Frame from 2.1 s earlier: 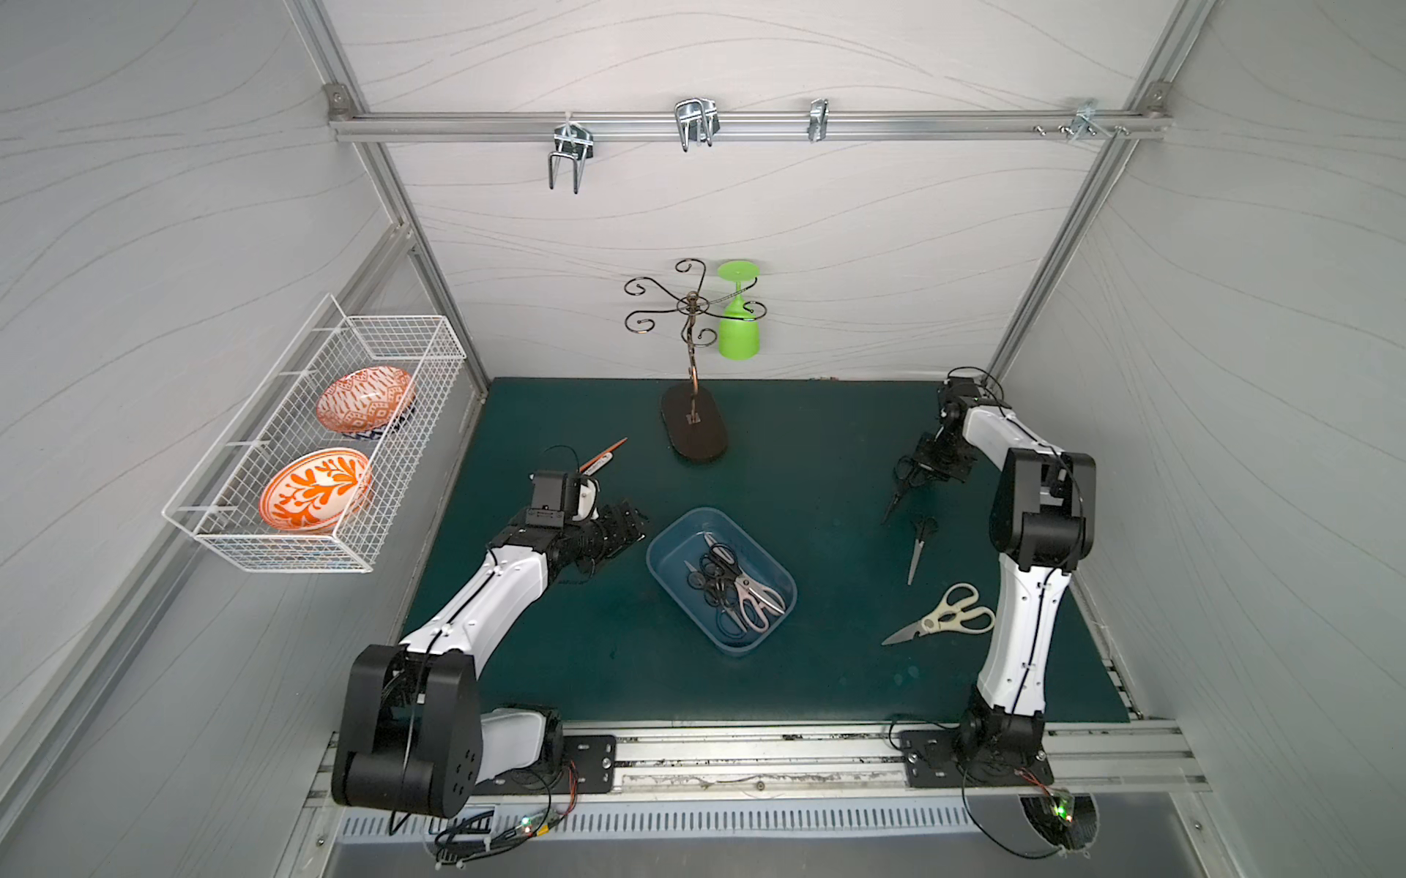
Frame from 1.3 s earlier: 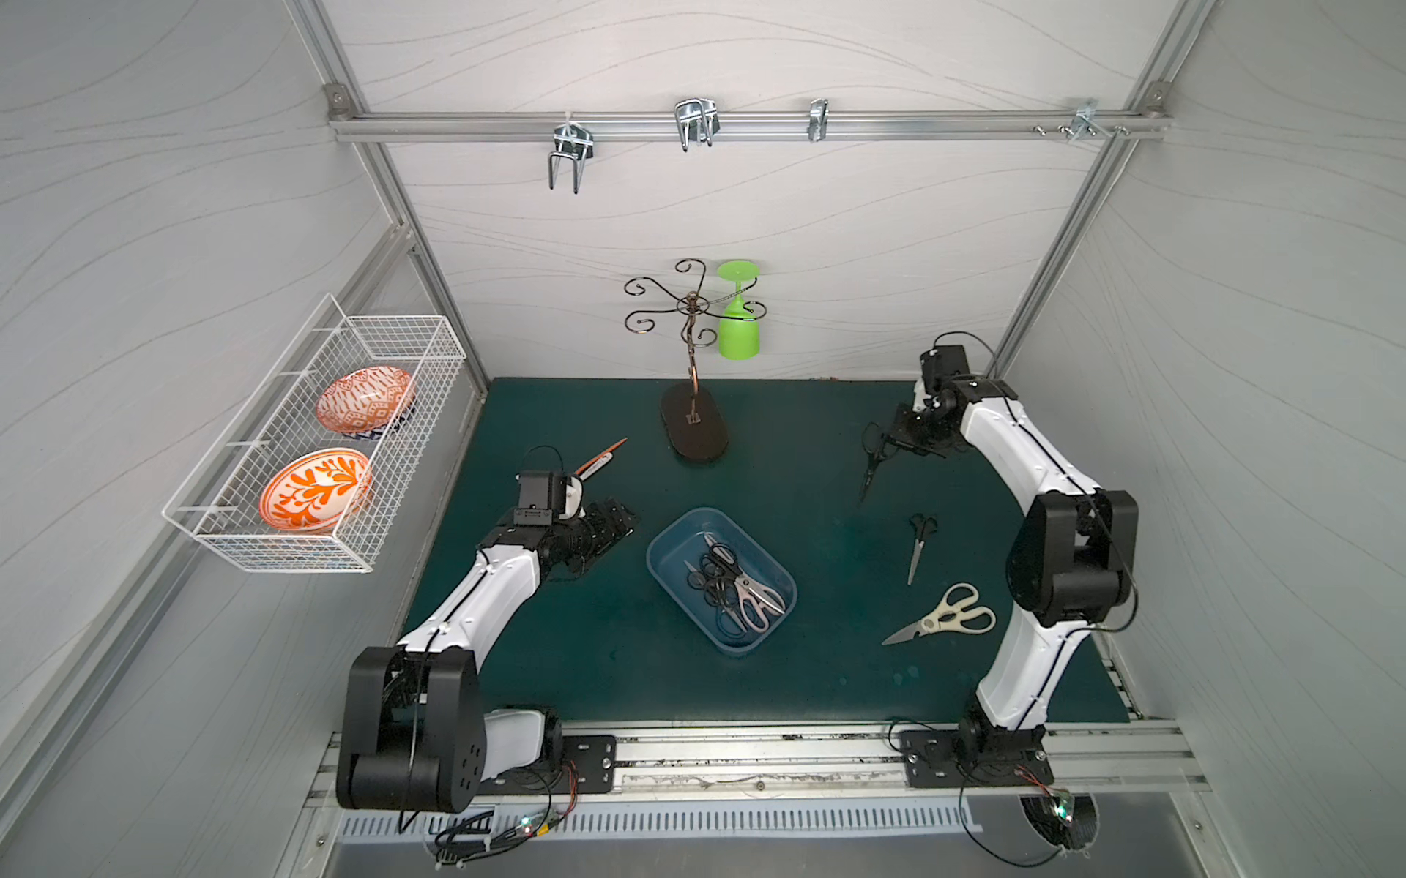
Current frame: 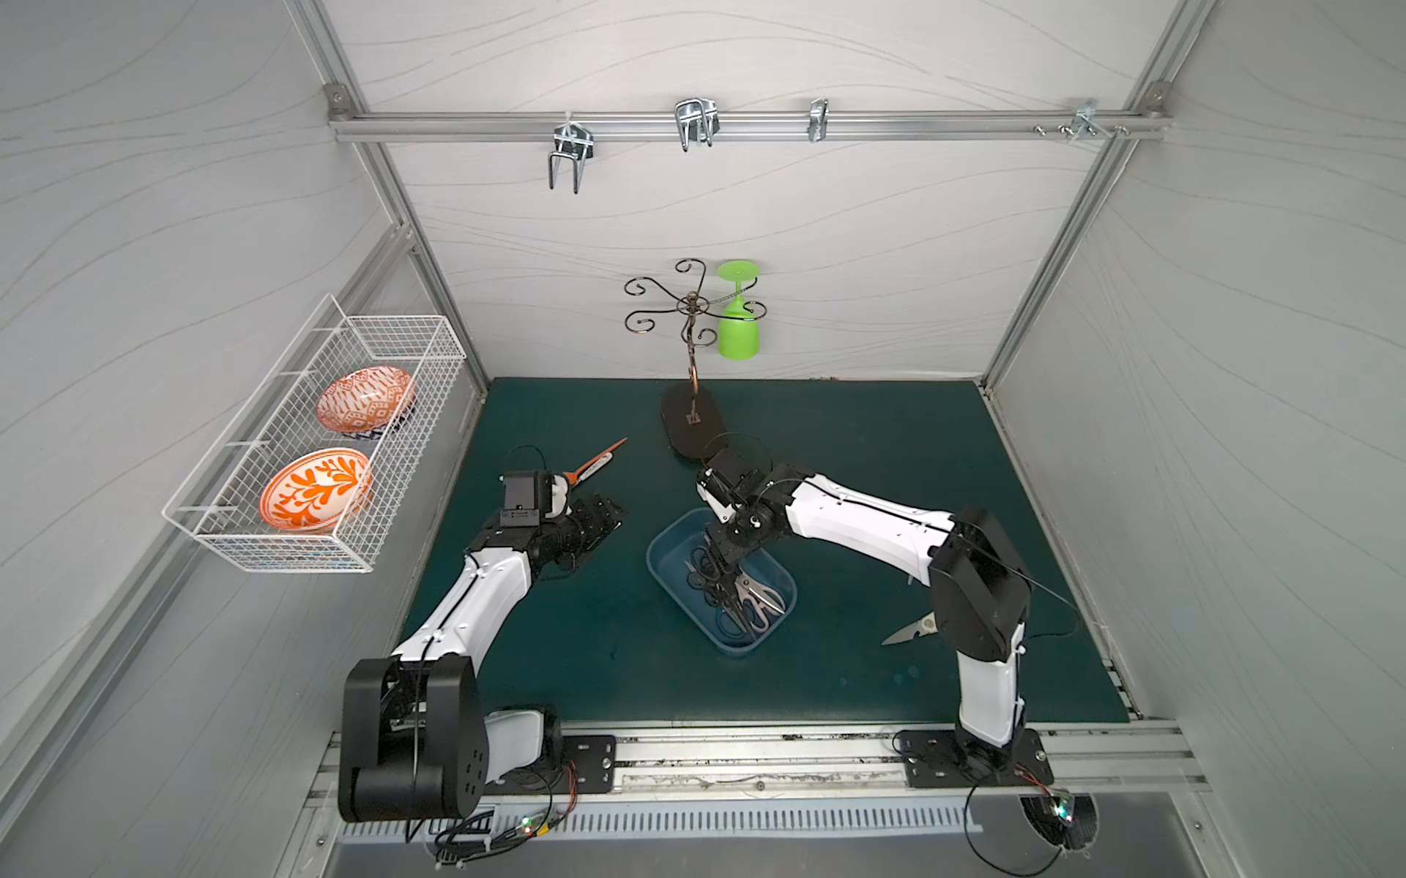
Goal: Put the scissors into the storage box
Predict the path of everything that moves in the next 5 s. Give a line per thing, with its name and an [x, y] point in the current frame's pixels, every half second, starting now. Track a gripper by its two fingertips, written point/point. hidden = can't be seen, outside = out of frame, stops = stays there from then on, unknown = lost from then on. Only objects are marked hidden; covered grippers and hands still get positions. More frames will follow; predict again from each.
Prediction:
black-handled scissors with silver blades: [918, 542] [918, 542] [918, 542] [918, 542] [918, 542] [917, 541] [913, 533] [909, 526] [896, 514] [791, 533] [737, 579]
right gripper: [712, 547]/[721, 555] [715, 529]/[727, 543] [751, 505]/[764, 523] [891, 472]/[900, 489] [921, 511]/[933, 525] [922, 515]/[929, 524] [920, 511]/[927, 518] [918, 506]/[924, 513] [908, 493]/[915, 500] [793, 499]/[800, 507] [732, 536]/[740, 545]

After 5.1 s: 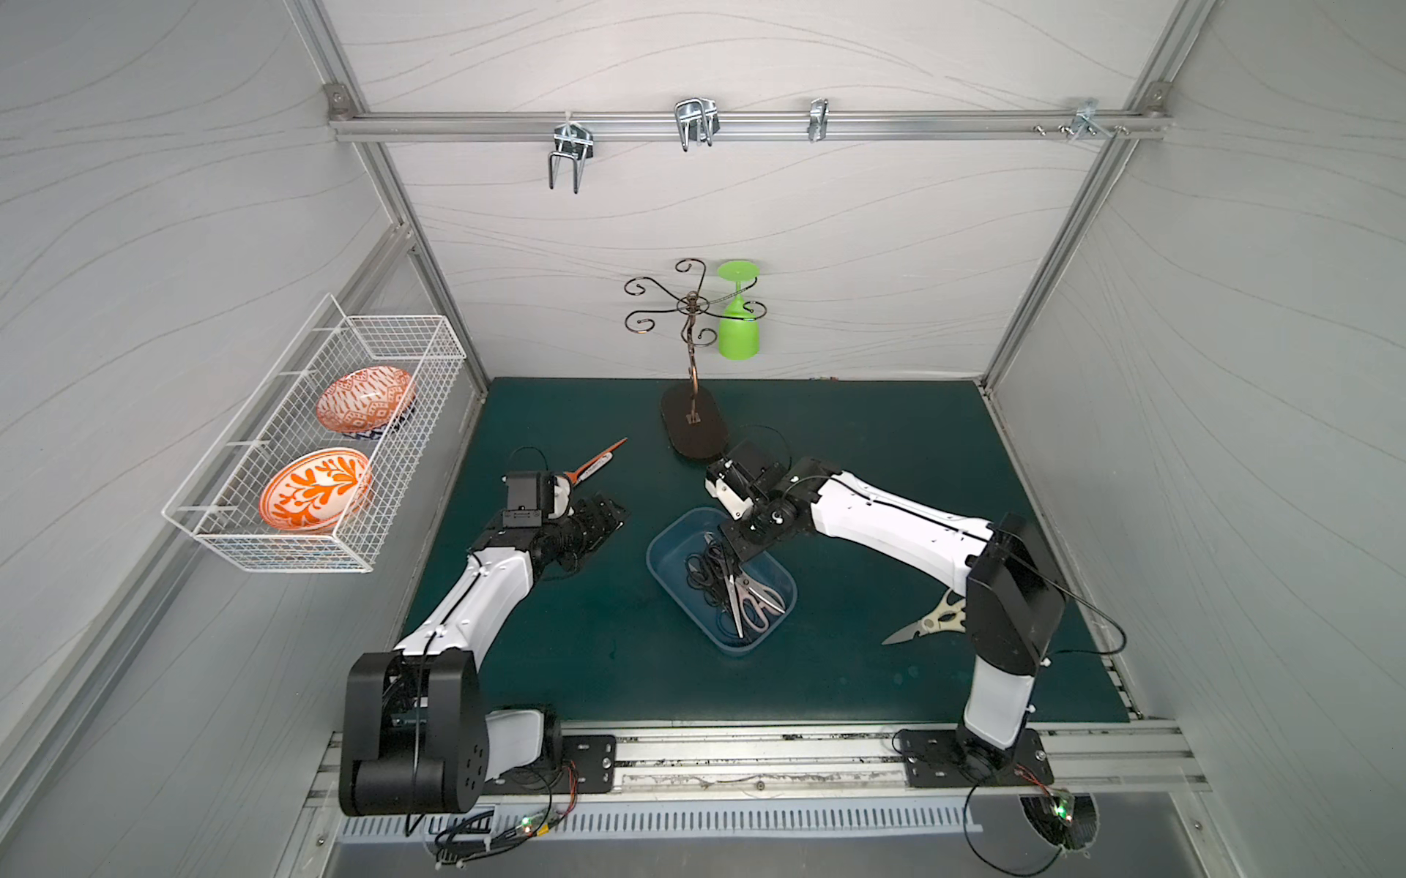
cream-handled kitchen scissors: [947, 617] [947, 617] [947, 617] [947, 617] [947, 617] [947, 617] [947, 617] [951, 618] [916, 571] [813, 540] [746, 566]
right gripper: [723, 544]/[732, 553] [757, 516]/[765, 528] [791, 488]/[799, 504] [881, 515]/[893, 533] [938, 552]/[956, 574] [943, 565]/[963, 589] [946, 576]/[964, 596] [950, 584]/[962, 597] [906, 535]/[917, 546] [794, 505]/[803, 515] [720, 544]/[731, 552]

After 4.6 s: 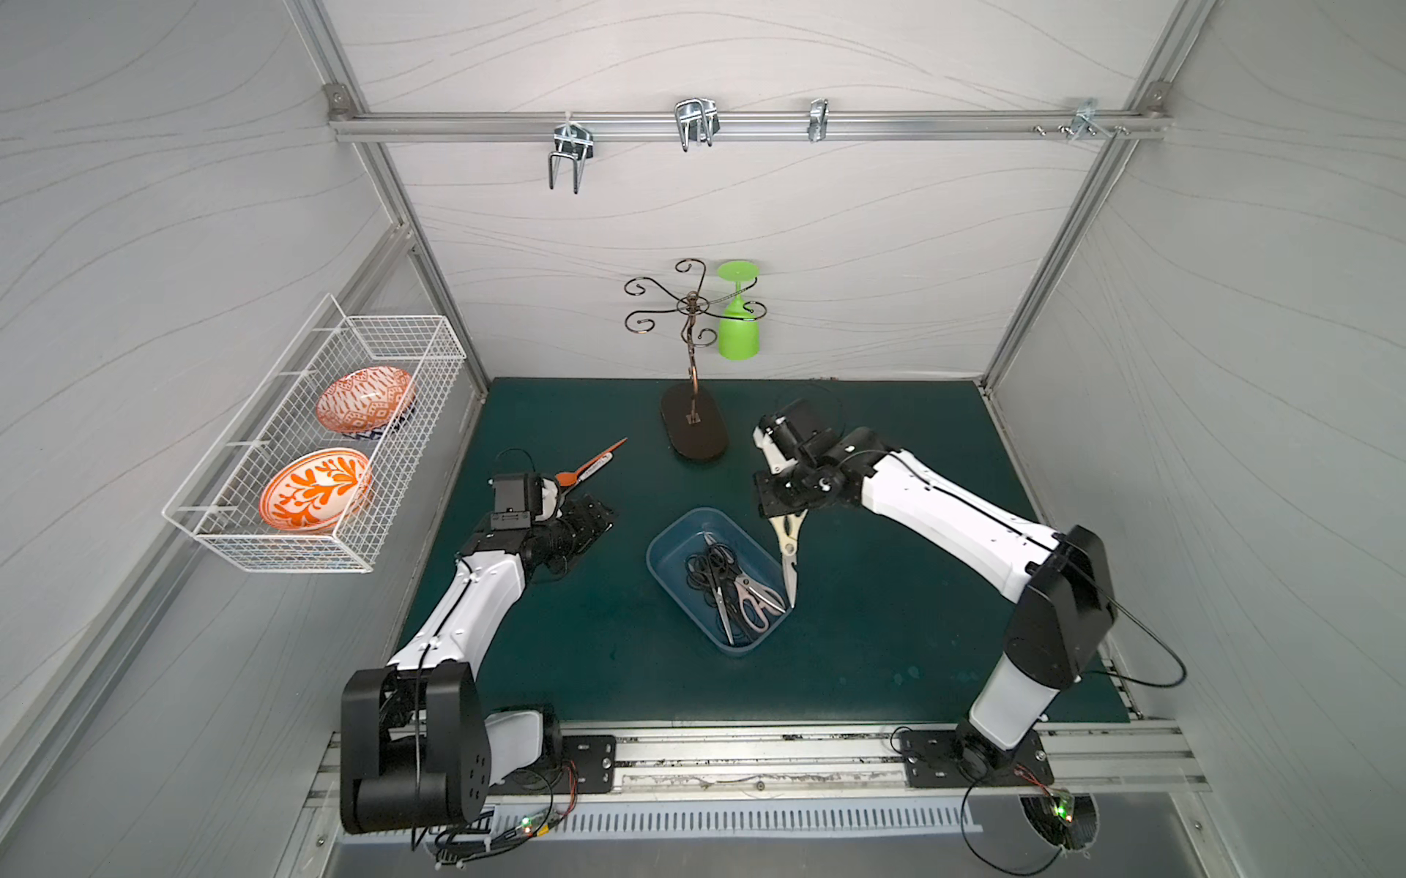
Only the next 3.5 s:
cream-handled kitchen scissors: [787, 540] [741, 570] [729, 577] [728, 573] stops
left gripper: [611, 525]/[613, 511] [611, 527]/[613, 511] [611, 527]/[613, 511] [609, 525]/[611, 511] [602, 524]/[600, 508] [581, 513]/[571, 495] [561, 482]/[537, 484] [554, 476]/[529, 481]
right gripper: [767, 507]/[776, 516] [714, 548]/[725, 557] [700, 558]/[713, 566] [693, 549]/[709, 562] [776, 497]/[788, 515] [907, 504]/[907, 525] [877, 514]/[880, 538] [879, 505]/[883, 529]

